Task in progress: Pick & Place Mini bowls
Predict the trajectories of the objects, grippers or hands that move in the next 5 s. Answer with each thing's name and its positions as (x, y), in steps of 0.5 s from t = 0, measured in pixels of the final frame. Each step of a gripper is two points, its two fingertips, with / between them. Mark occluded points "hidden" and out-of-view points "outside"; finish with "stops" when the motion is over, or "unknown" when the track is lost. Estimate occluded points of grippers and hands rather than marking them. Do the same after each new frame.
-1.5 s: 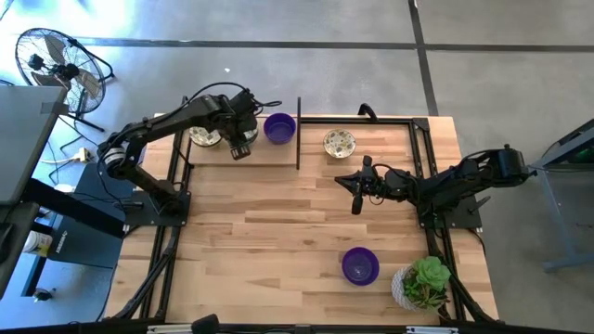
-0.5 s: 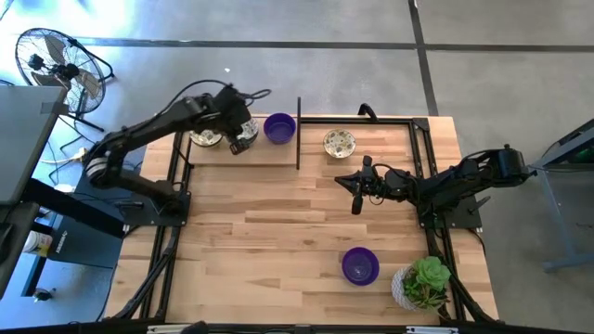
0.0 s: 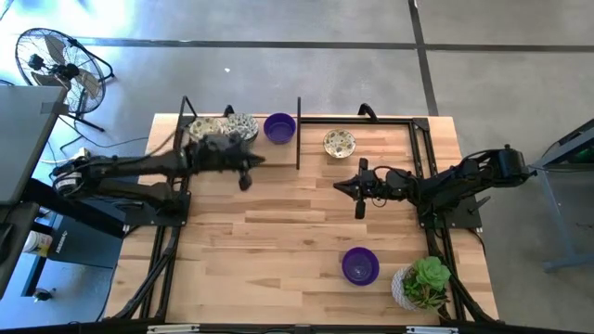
purple mini bowl: (360, 266) (360, 266) (360, 266) (360, 266) (346, 255) (322, 234) (295, 209) (279, 197) stops
robot's left gripper: (264, 157)/(264, 157) (269, 185)/(269, 185) (269, 186)/(269, 186) (269, 187)/(269, 187) (268, 188)/(268, 188) (268, 188)/(268, 188) (268, 189)/(268, 189) (267, 189)/(267, 189) (266, 192)/(266, 192) (266, 191)/(266, 191) (270, 197)/(271, 202)
robot's right gripper: (334, 186)/(334, 186) (342, 197)/(342, 197) (365, 226)/(367, 220) (367, 252)/(370, 245) (358, 258)/(358, 258) (328, 213)/(328, 213) (304, 199)/(304, 199) (297, 191)/(299, 189) (301, 198)/(301, 197) (320, 181)/(320, 180) (325, 177)/(325, 177)

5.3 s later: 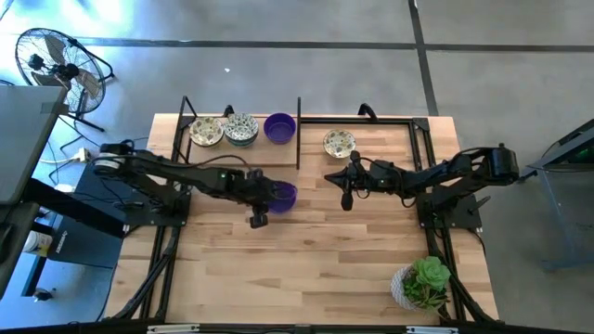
purple mini bowl: (280, 197) (280, 194) (278, 194) (273, 165) (271, 139) (278, 123) stops
robot's left gripper: (272, 198)/(273, 206) (276, 208)/(276, 218) (273, 207)/(273, 211) (270, 201)/(270, 201) (269, 155)/(269, 155) (282, 136)/(282, 136) (283, 132)/(283, 133) (284, 133)/(285, 133) (281, 134)/(282, 138) (283, 131)/(283, 134) (279, 151)/(279, 151)

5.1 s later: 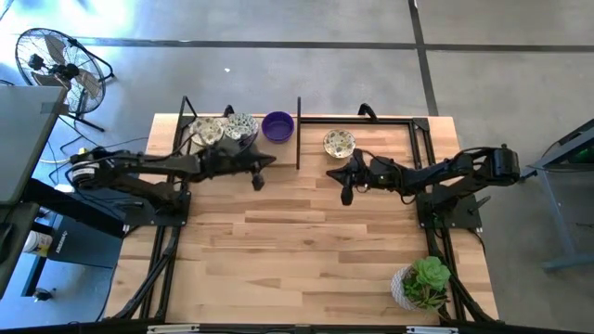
cream floral mini bowl: (339, 144) (339, 144) (339, 144) (339, 144) (337, 146) (335, 146) (334, 146) (332, 148) (325, 169) (314, 187) (300, 194)
robot's left gripper: (277, 157)/(277, 157) (269, 171)/(269, 171) (269, 175)/(269, 175) (269, 178)/(269, 178) stops
robot's right gripper: (326, 173)/(326, 173) (356, 152)/(357, 152) (359, 142)/(365, 141) (351, 143)/(355, 143) (349, 146)/(351, 146) (346, 148)/(350, 148) (346, 147)/(350, 146) (340, 146)/(340, 146) (340, 159)/(341, 159) (315, 186)/(316, 186) (289, 195)/(290, 194)

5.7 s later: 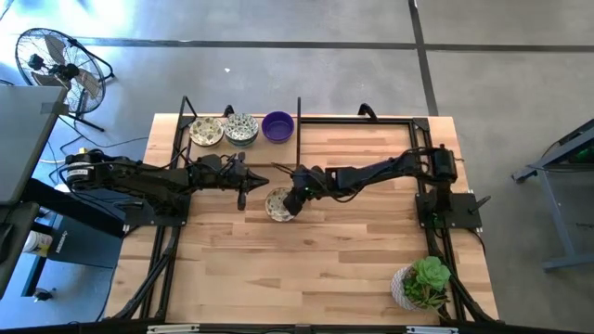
cream floral mini bowl: (281, 204) (282, 204) (282, 204) (283, 203) (283, 203) (283, 202) (278, 196) (272, 188) (251, 163) (224, 132) (209, 129)
robot's left gripper: (269, 182)/(269, 182) (273, 189)/(273, 189) (273, 203)/(273, 203) (285, 217)/(285, 224) (283, 213)/(284, 222) (283, 215)/(284, 219) (282, 214)/(283, 221) (280, 210)/(280, 211) (255, 184)/(255, 185) (230, 148)/(231, 148) (217, 139)/(217, 139)
robot's right gripper: (288, 194)/(292, 190) (308, 181)/(309, 180) (334, 169)/(335, 169) stops

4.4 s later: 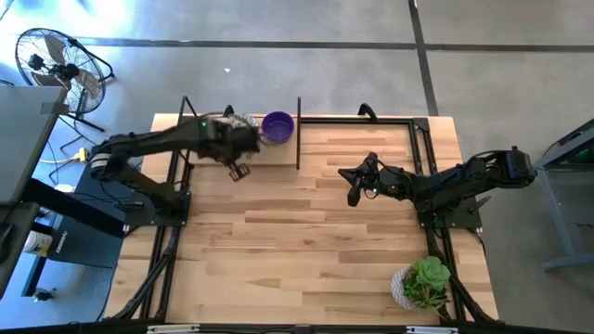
cream floral mini bowl: (227, 133) (212, 129) (206, 129) stops
robot's left gripper: (234, 153)/(234, 154) (216, 140)/(217, 140) (214, 134)/(214, 134) (214, 136)/(214, 137) (213, 137)/(214, 139) (212, 132)/(216, 137) (229, 133)/(230, 133) (256, 154)/(256, 154) (254, 166)/(254, 166) (242, 169)/(242, 169) (231, 166)/(231, 166)
robot's right gripper: (338, 171)/(338, 171) (338, 172)/(338, 172) (338, 172)/(338, 172) (338, 172)/(338, 172) (338, 172)/(338, 172) (338, 172)/(338, 172) (337, 174)/(337, 174) (339, 180)/(339, 180) (357, 179)/(357, 179) (368, 169)/(368, 169) (375, 169)/(375, 169)

